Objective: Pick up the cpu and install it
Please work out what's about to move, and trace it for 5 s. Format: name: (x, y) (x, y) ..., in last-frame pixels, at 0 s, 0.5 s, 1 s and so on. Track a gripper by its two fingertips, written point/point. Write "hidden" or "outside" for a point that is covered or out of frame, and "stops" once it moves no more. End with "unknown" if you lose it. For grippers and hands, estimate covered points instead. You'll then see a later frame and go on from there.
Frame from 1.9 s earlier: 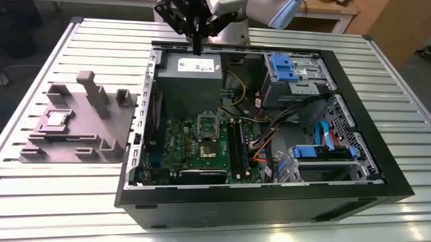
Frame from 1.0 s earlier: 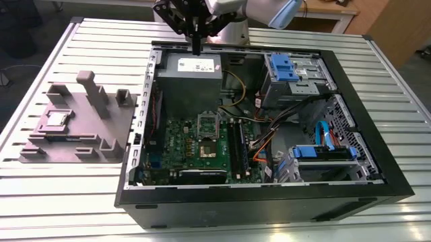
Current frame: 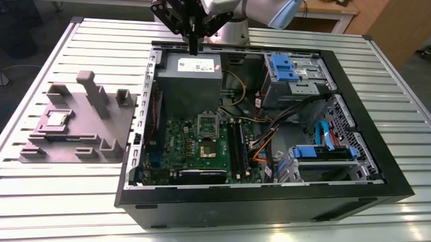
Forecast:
gripper: (195, 55)/(195, 55) (193, 56)/(193, 56) (191, 56)/(191, 56) (189, 56)/(189, 56) (188, 56)/(188, 56) (188, 56)/(187, 56) (187, 56)/(187, 56) (186, 57)/(186, 57) (186, 57)/(186, 57) (185, 57)/(185, 57) (177, 59)/(177, 59)

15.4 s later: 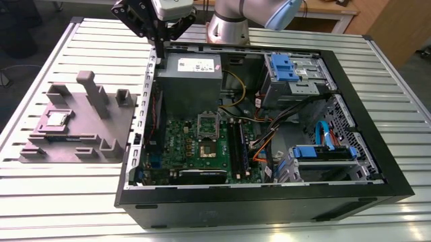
gripper: (163, 59)/(163, 59) (162, 59)/(162, 59) (162, 59)/(162, 59) (161, 59)/(161, 59) (159, 60)/(159, 60) (155, 60)/(155, 60) stops

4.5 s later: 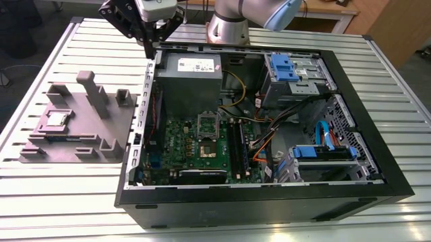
gripper: (153, 60)/(153, 60) (153, 60)/(153, 60) (152, 60)/(152, 60) (151, 60)/(151, 60) (150, 60)/(150, 60) (149, 60)/(149, 60) (148, 60)/(147, 60) (146, 60)/(146, 60) (144, 60)/(144, 60) (141, 60)/(141, 60) (139, 60)/(139, 60)

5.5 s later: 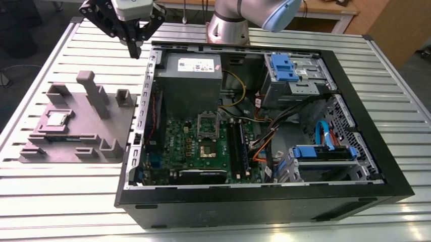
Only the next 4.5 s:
gripper: (138, 60)/(138, 60) (137, 60)/(137, 60) (136, 60)/(136, 60) (135, 60)/(135, 60) (134, 60)/(134, 60) (134, 60)/(133, 60) (133, 60)/(133, 60) (131, 60)/(131, 60) stops

